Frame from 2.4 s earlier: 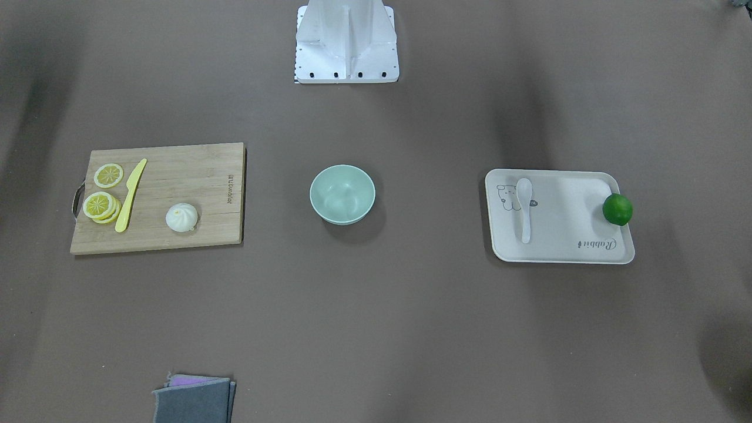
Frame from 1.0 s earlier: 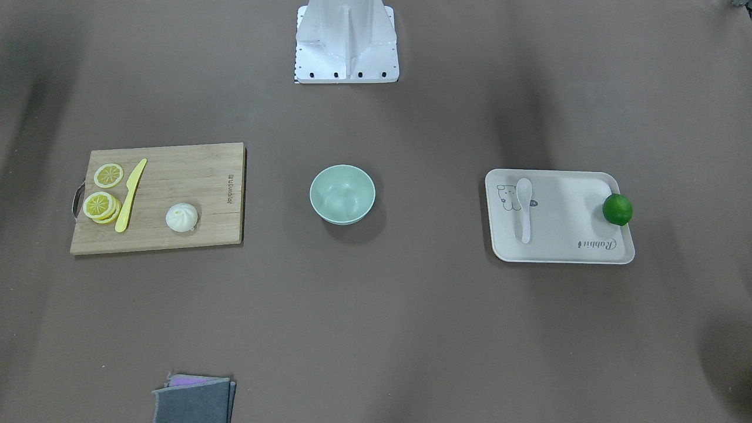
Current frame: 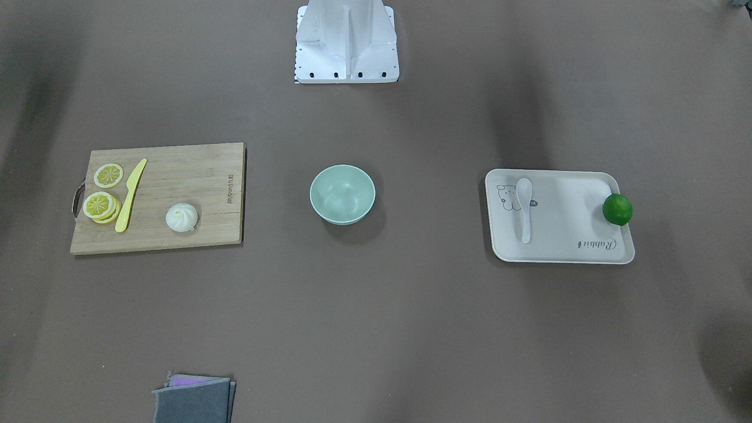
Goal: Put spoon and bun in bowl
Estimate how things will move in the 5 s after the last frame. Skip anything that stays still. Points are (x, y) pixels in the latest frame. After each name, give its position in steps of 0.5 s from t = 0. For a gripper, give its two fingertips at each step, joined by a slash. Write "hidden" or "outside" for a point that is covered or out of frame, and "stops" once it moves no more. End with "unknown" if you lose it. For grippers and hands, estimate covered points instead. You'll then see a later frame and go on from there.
white spoon: (524, 208) (524, 208) (524, 208) (524, 208) (524, 208) (524, 208) (524, 208) (524, 208) hidden hidden (394, 187)
robot's left gripper: outside outside outside outside/(743, 150) (692, 186)/(651, 184) (596, 211)/(558, 212) (551, 221)/(519, 221) (542, 220)/(516, 220) (532, 222)/(523, 222) (508, 219)/(501, 219) (435, 206)/(427, 206)
robot's right gripper: outside outside outside outside (38, 158)/outside (138, 174)/(90, 187) (158, 183)/(111, 196) (163, 188)/(115, 201) (166, 190)/(118, 203) (170, 200)/(122, 213) (181, 215)/(134, 227)

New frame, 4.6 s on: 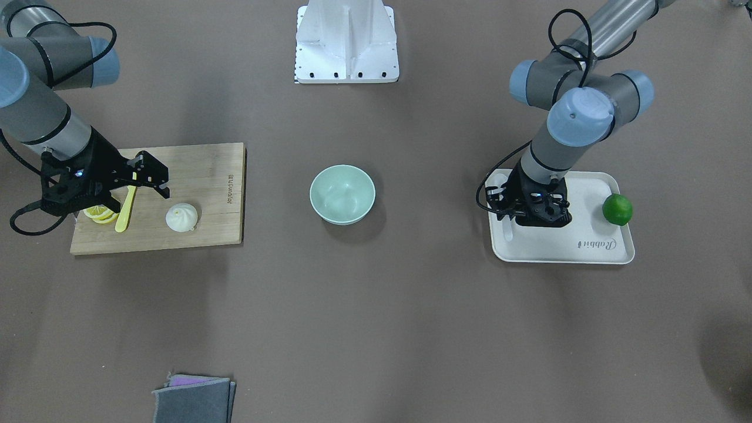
white spoon: hidden (394, 187) (379, 195) (361, 203) (345, 211) stops
white bun: (181, 217) (181, 217) (181, 217) (181, 217) (182, 217) (198, 213) (256, 205) (319, 198) (355, 194) stops
robot's left gripper: (494, 219)/(487, 218) (415, 202)/(408, 201) (372, 206)/(364, 206) (364, 204)/(347, 203) (388, 206)/(347, 203) (502, 221)/(461, 222) (634, 212)/(594, 210) (652, 207)/(612, 204) (662, 210)/(621, 207) outside/(710, 199) outside
robot's right gripper: (173, 204)/(125, 217) (184, 216)/(137, 227) (193, 214)/(147, 225) (198, 213)/(153, 225) (192, 217)/(167, 224) (207, 212)/(195, 215) (323, 194)/(315, 195) (369, 190)/(345, 194) (305, 191)/(261, 198) (123, 210)/(71, 222) outside

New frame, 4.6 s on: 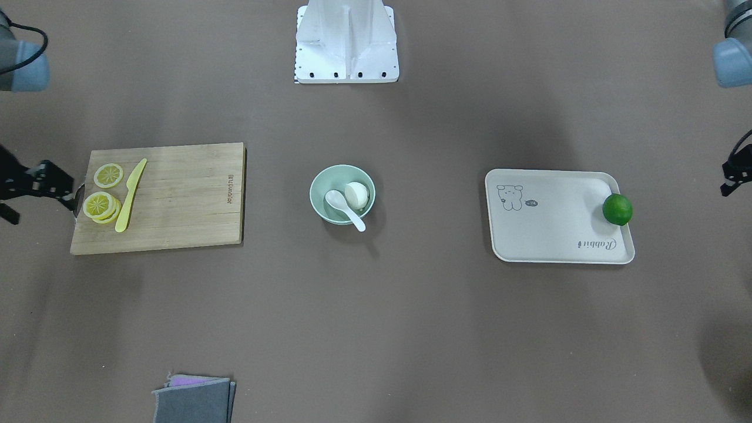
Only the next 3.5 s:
robot's left gripper: outside/(733, 194) outside outside outside outside stops
robot's right gripper: (74, 208)/(20, 221) outside outside outside outside outside outside outside

